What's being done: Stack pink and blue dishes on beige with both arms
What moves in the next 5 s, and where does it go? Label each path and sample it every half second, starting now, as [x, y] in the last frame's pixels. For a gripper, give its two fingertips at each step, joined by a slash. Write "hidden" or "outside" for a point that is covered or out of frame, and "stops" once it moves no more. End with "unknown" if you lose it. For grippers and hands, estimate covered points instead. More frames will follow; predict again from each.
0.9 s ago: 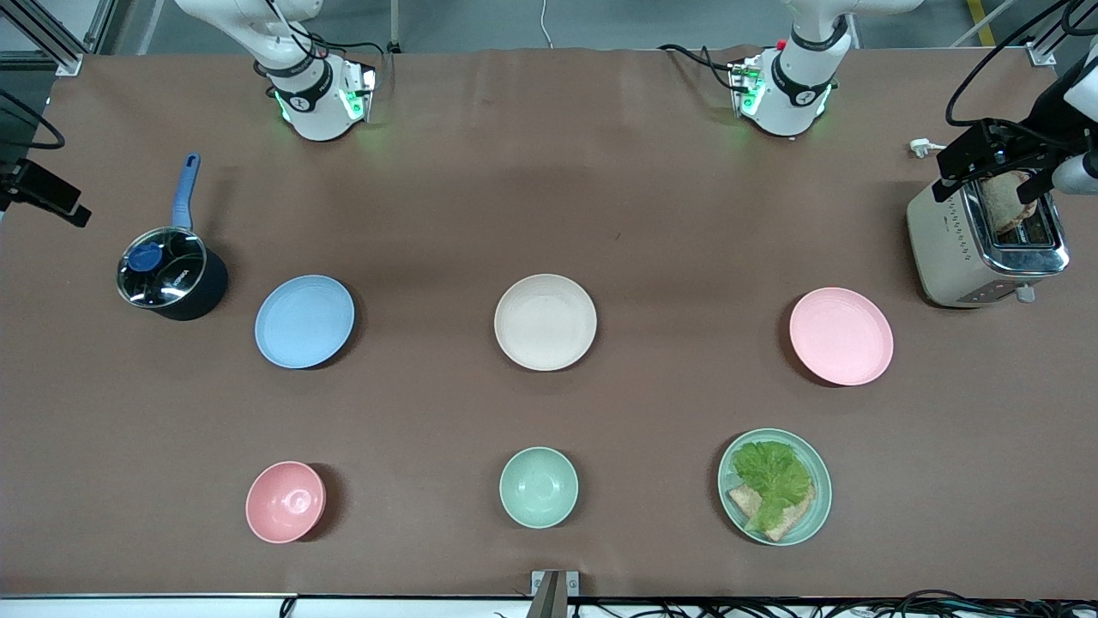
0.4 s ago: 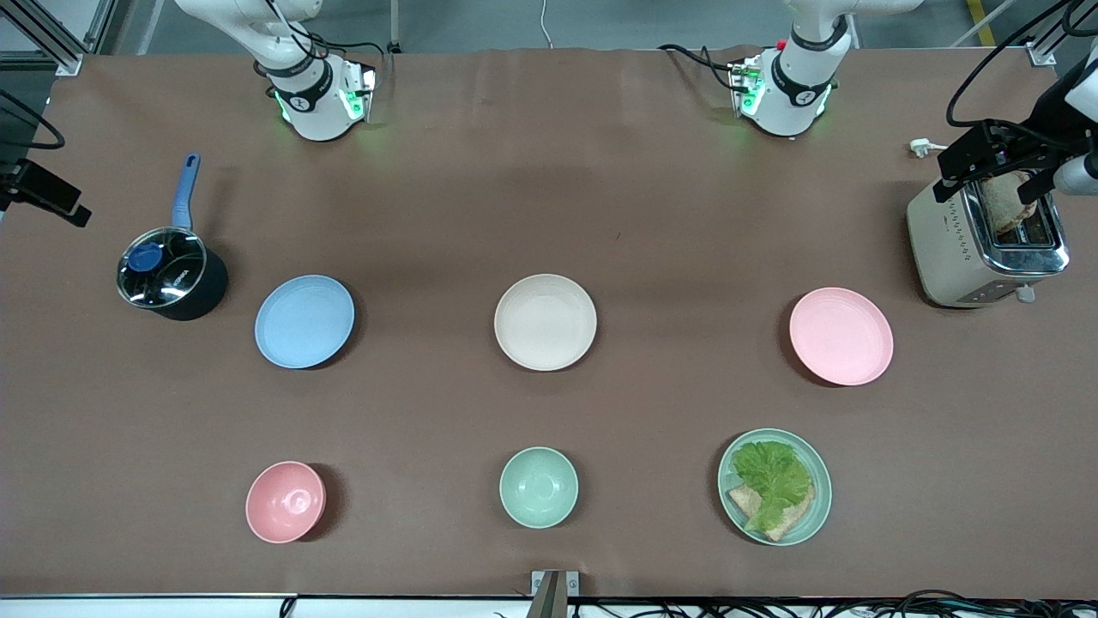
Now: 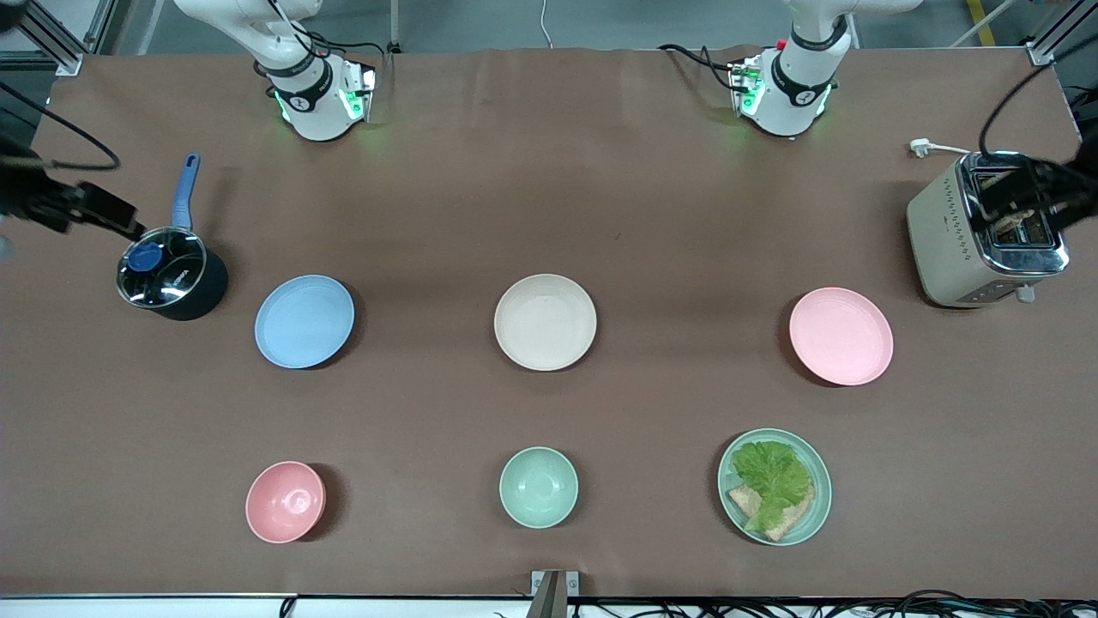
blue plate: [305, 321] [305, 321] [305, 321] [308, 322] [310, 322] [311, 323] [289, 327] [310, 328] [380, 329] [443, 330] [523, 321]
pink plate: [841, 336] [841, 336] [841, 336] [837, 336] [833, 336] [819, 337] [689, 347] [593, 342] [553, 327] [546, 321] [546, 321]
robot's left gripper: [975, 230]/[1047, 229] [933, 317]/[986, 330] [872, 357]/[910, 371] [871, 359]/[892, 369] [879, 357]/[881, 358] [870, 356]/[872, 357] [735, 350]/[736, 351] [630, 343]/[632, 343] [593, 318]/[596, 318] [588, 311]/[612, 310] [651, 323]/[703, 318]
robot's right gripper: [72, 228]/[140, 236] [148, 307]/[195, 304] [218, 325]/[256, 323] [250, 329]/[277, 326] [262, 326]/[282, 324] [271, 322]/[274, 322] [241, 323]/[243, 323] [251, 321]/[252, 321] [320, 324]/[322, 324] [386, 326]/[389, 325] [469, 315]/[471, 315]

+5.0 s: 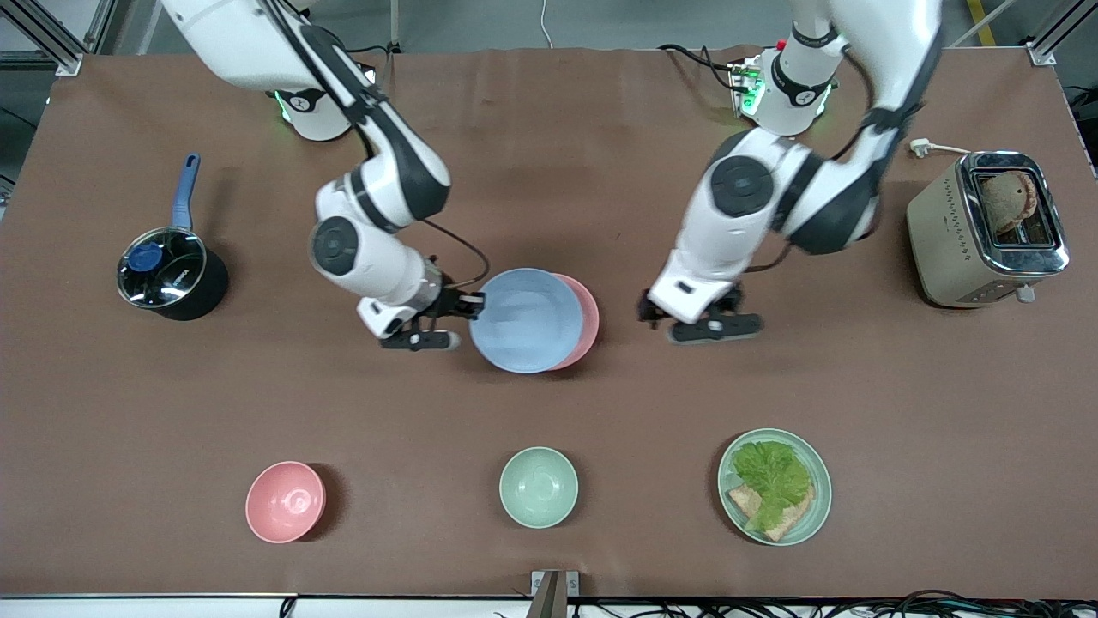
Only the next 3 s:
blue plate: [527, 321] [548, 313] stops
robot's left gripper: [658, 325]/[710, 319] [788, 321]/[851, 312] [932, 247]/[1010, 245] [988, 191]/[1071, 191] [1002, 222]/[1086, 219] [992, 208]/[1073, 206] [983, 206]/[1064, 205]
robot's right gripper: [473, 315]/[475, 315] [499, 306]/[501, 306] [488, 308]/[504, 308] [348, 316]/[402, 317] [137, 278]/[200, 295] [31, 214]/[96, 226] [10, 217]/[81, 230]

